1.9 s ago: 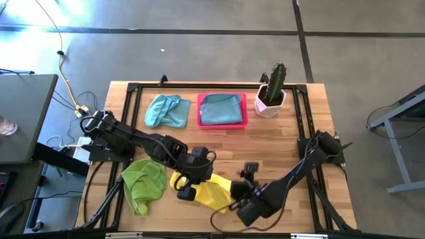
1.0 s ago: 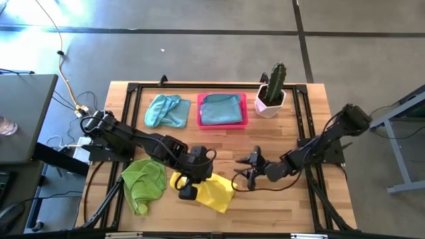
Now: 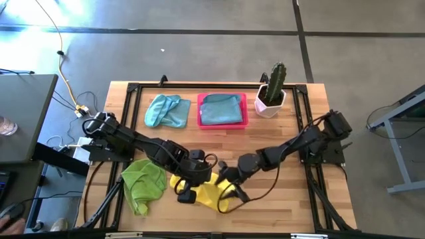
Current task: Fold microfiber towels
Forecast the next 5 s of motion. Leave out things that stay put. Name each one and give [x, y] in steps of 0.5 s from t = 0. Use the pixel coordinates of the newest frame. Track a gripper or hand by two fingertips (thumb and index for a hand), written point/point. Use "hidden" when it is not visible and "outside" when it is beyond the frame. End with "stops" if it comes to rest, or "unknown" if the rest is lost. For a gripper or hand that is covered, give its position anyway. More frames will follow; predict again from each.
yellow microfiber towel: [205, 191] [205, 191] [205, 191] [205, 190] [207, 183] [214, 167] [220, 140] [222, 127] [221, 143] [215, 164] [212, 179]
human hand: [8, 216]/[23, 220] [7, 211]/[19, 214] [6, 207]/[16, 210] [6, 207]/[17, 211] [3, 218]/[13, 218] outside outside outside outside outside outside
robot's left gripper: [202, 182]/[202, 182] [203, 176]/[203, 176] [203, 175]/[203, 175] [201, 181]/[201, 181] [203, 165]/[203, 165] [209, 139]/[209, 139] [212, 113]/[212, 113] [212, 95]/[212, 95] [208, 157]/[208, 157] [202, 199]/[202, 199] [201, 220]/[201, 220]
robot's right gripper: [220, 201]/[213, 190] [222, 202]/[217, 193] [225, 201]/[223, 195] [228, 197]/[228, 197] [237, 167]/[237, 167] [241, 142]/[241, 142] [250, 112]/[250, 112] [253, 94]/[253, 94] [249, 155]/[249, 155] [245, 192]/[245, 192] [243, 208]/[243, 208]

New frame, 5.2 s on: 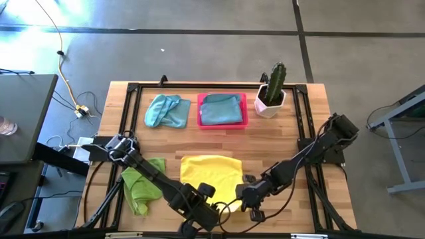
yellow microfiber towel: [212, 183] [212, 183] [212, 180] [213, 178] [213, 176] [213, 175] stops
robot's left gripper: [203, 214]/[203, 214] [203, 198]/[203, 198] [203, 181]/[203, 181] [202, 172]/[202, 172] [204, 164]/[204, 164] [200, 159]/[200, 159] [199, 158]/[199, 160] [203, 153]/[201, 157] [192, 183]/[190, 187] [191, 194]/[190, 199] [193, 194]/[192, 201]
robot's right gripper: [242, 207]/[242, 207] [239, 191]/[239, 191] [237, 174]/[237, 174] [234, 171]/[234, 171] [235, 164]/[235, 164] [234, 158]/[234, 157] [238, 158]/[237, 150] [247, 162]/[246, 153] [250, 173]/[249, 163] [239, 188]/[238, 178] [238, 196]/[236, 186]

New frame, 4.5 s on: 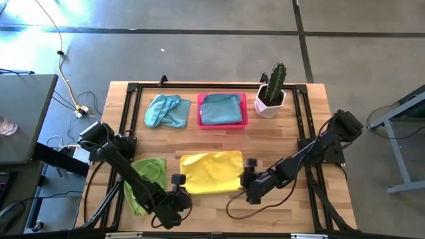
yellow microfiber towel: [212, 173] [212, 173] [212, 173] [212, 173] [211, 175] [212, 183] [212, 198] [213, 188] [214, 175] stops
robot's left gripper: [191, 194]/[190, 199] [193, 194]/[192, 201] [193, 190]/[191, 199] [192, 190]/[191, 198] [192, 193]/[191, 195] [190, 195]/[190, 195] [192, 208]/[192, 208] [191, 174]/[191, 174] [193, 159]/[194, 160] [188, 165]/[188, 169] [195, 168]/[195, 171]
robot's right gripper: [239, 188]/[238, 178] [238, 196]/[236, 186] [240, 197]/[238, 187] [240, 194]/[239, 184] [240, 188]/[240, 187] [239, 196]/[239, 196] [240, 196]/[240, 195] [239, 163]/[239, 163] [238, 157]/[238, 152] [247, 155]/[248, 149] [238, 156]/[239, 150]

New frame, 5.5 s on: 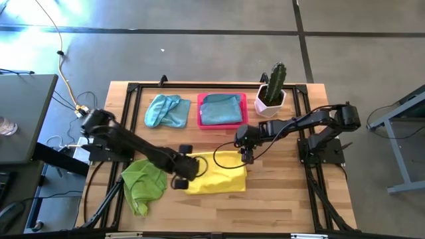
yellow microfiber towel: [214, 173] [214, 173] [214, 173] [216, 173] [216, 174] [217, 174] [218, 176] [219, 188] [220, 214] [221, 214] [218, 205]
robot's left gripper: [193, 165]/[193, 169] [192, 152]/[192, 156] [191, 149]/[193, 157] [192, 155]/[193, 162] [192, 156]/[193, 162] [195, 164]/[195, 164] [197, 163]/[197, 163] [198, 193]/[198, 193] [200, 212]/[200, 212] [204, 207]/[204, 207] [199, 178]/[199, 178]
robot's right gripper: [238, 153]/[239, 147] [236, 153]/[236, 147] [235, 152]/[235, 147] [234, 156]/[235, 150] [238, 159]/[238, 154] [239, 157]/[239, 157] [239, 155]/[239, 155] [246, 186]/[246, 186] [249, 208]/[249, 208] [242, 201]/[242, 201] [234, 179]/[234, 175]

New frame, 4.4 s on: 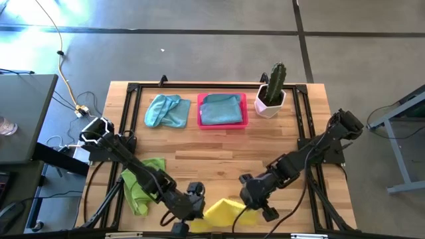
yellow microfiber towel: [222, 216] [219, 207] [216, 197] [214, 190] stops
robot's left gripper: [204, 218]/[204, 218] [200, 180]/[200, 180] [191, 170]/[191, 173] [189, 170]/[189, 174] [187, 166]/[186, 170] [190, 165]/[190, 169] [192, 178]/[192, 182] [188, 188]/[188, 192] stops
robot's right gripper: [246, 209]/[246, 209] [235, 181]/[234, 179] [237, 170]/[237, 162] [241, 169]/[242, 160] [243, 169]/[244, 161] [251, 170]/[252, 162] [252, 171]/[253, 163] [245, 189]/[248, 183] [240, 194]/[244, 189] [239, 197]/[242, 194] [241, 190]/[242, 190]

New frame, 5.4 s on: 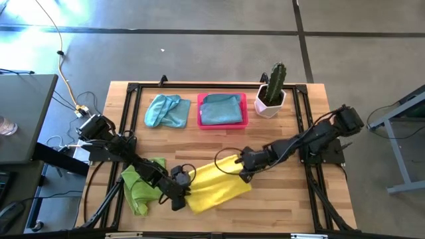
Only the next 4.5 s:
yellow microfiber towel: [215, 184] [219, 180] [222, 176] [218, 178] [214, 181] [209, 183] [203, 183] stops
robot's left gripper: [189, 191]/[190, 195] [203, 187]/[203, 190] [197, 181]/[197, 184] [186, 182]/[186, 186] [180, 187]/[180, 191] [180, 186]/[179, 189] [173, 192]/[172, 195] [168, 194]/[168, 198] stops
robot's right gripper: [243, 172]/[243, 172] [247, 162]/[247, 162] [247, 161]/[247, 161] [226, 175]/[226, 175] [214, 185]/[214, 185] [221, 176]/[221, 176] [203, 183]/[203, 183] [192, 189]/[194, 186] [200, 174]/[203, 167] [204, 183]/[207, 176]

